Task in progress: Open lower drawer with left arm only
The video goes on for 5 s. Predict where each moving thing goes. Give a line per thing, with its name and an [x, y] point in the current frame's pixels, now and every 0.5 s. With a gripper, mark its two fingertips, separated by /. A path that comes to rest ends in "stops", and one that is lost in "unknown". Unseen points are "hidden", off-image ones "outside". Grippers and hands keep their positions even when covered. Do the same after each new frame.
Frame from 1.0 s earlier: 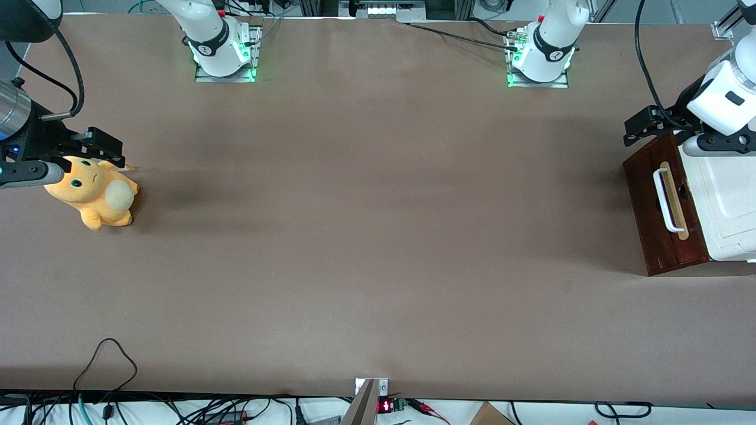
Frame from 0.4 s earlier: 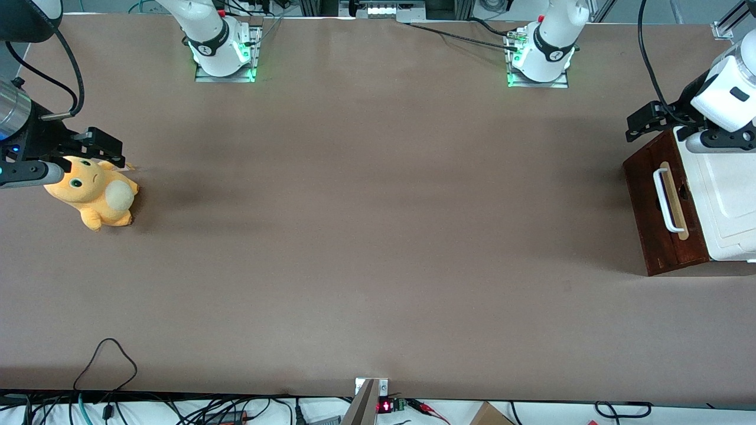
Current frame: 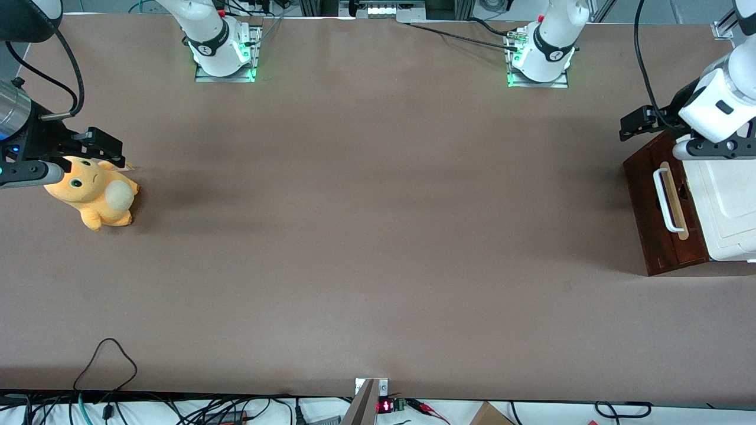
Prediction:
gripper: [623, 136]/[669, 136] [631, 157]/[682, 154] [621, 178]/[665, 172] [631, 188]/[662, 181] [637, 192]/[662, 187] [649, 195]/[670, 189] [655, 198]/[674, 192] [662, 200]/[676, 195] [670, 203]/[684, 198] stops

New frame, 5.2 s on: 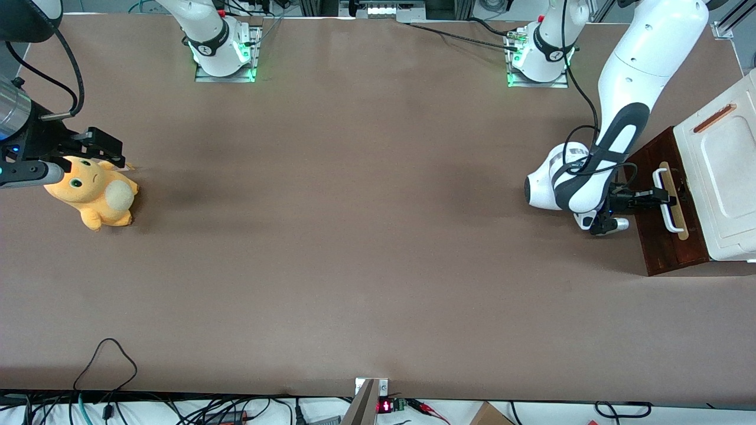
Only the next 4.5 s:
lower wooden drawer with white handle: [705, 199] [705, 199] [701, 199] [685, 200] [671, 201] stops
gripper: [674, 202]/[679, 201] [675, 202]/[678, 201] [673, 203]/[676, 202] [655, 205]/[657, 204] [636, 207]/[639, 206] [622, 211]/[631, 208] [602, 218]/[629, 212] [581, 216]/[622, 210] [591, 192]/[638, 189] [619, 173]/[665, 174]

